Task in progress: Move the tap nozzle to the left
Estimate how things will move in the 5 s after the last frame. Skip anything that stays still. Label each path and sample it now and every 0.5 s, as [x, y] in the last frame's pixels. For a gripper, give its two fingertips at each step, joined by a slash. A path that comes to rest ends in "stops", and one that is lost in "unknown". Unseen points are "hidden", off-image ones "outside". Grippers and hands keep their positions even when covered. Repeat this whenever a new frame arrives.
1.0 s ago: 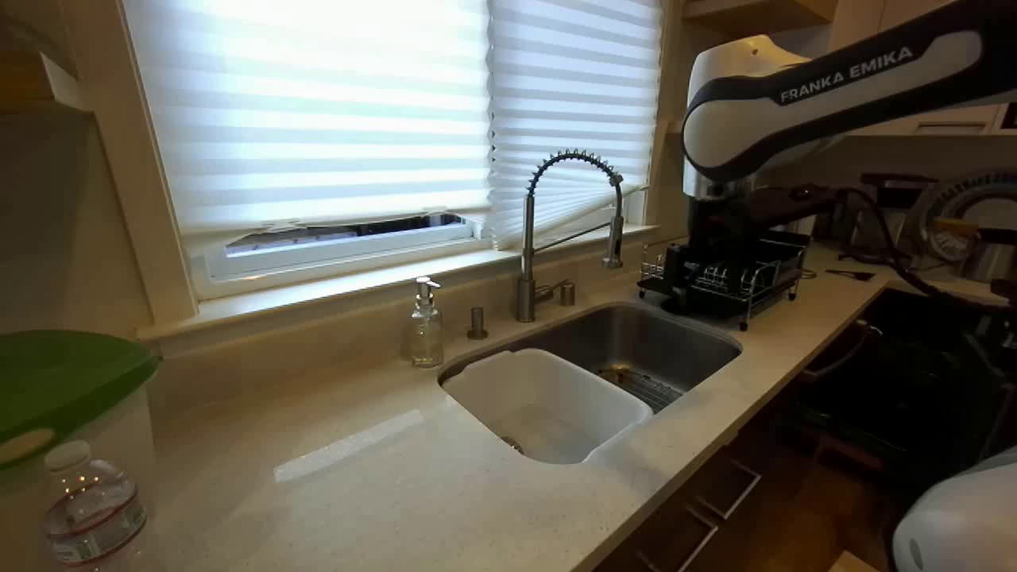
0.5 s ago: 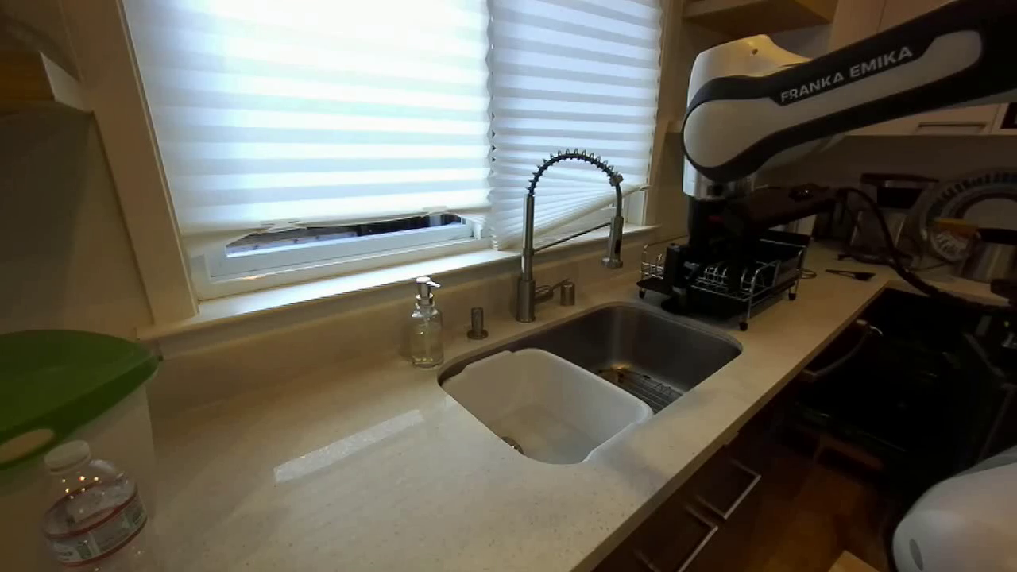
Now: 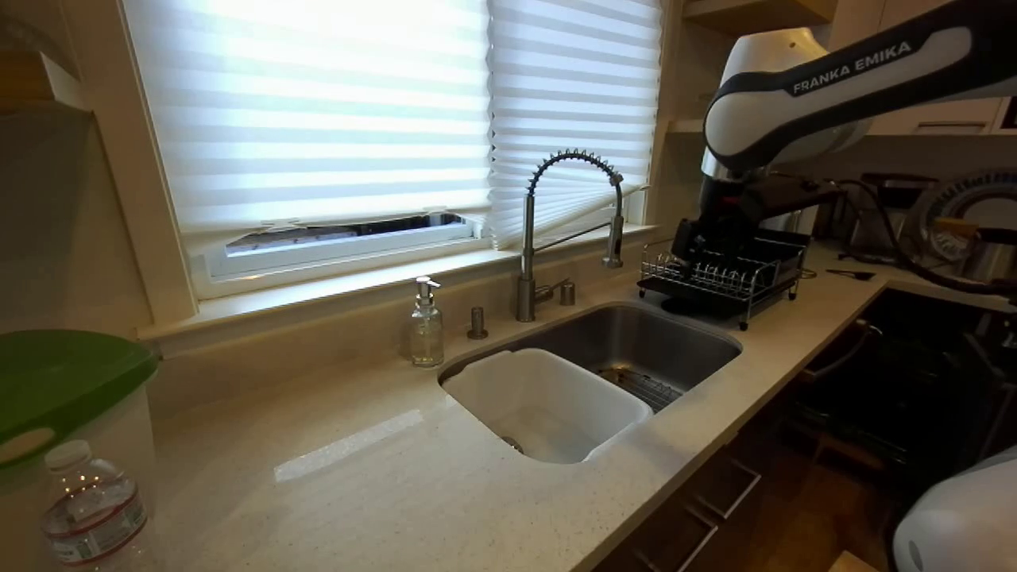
gripper: [726, 264]/[687, 278] [701, 239]/[675, 248] [663, 233]/[641, 230] [669, 249]/[647, 234] [663, 246]/[642, 229] [658, 245]/[641, 223] [642, 224]/[639, 216] [625, 215]/[625, 215] [614, 225]/[614, 225] [613, 236]/[613, 236] [610, 243]/[610, 243]

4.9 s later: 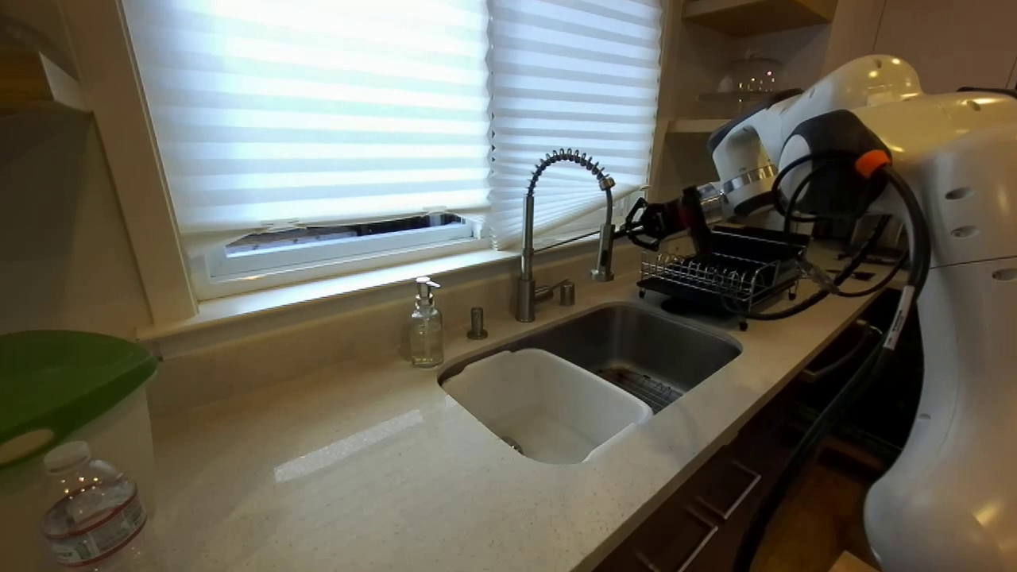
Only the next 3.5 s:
steel spring-neck tap: [566, 230] [558, 232] [545, 234] [535, 234] stops
gripper: [610, 240]/[610, 240] [601, 252]/[601, 252] [566, 262]/[565, 261] [541, 267]/[540, 266] [568, 269]/[568, 268] [656, 289]/[638, 279] [728, 272]/[691, 270] [760, 246]/[727, 252]

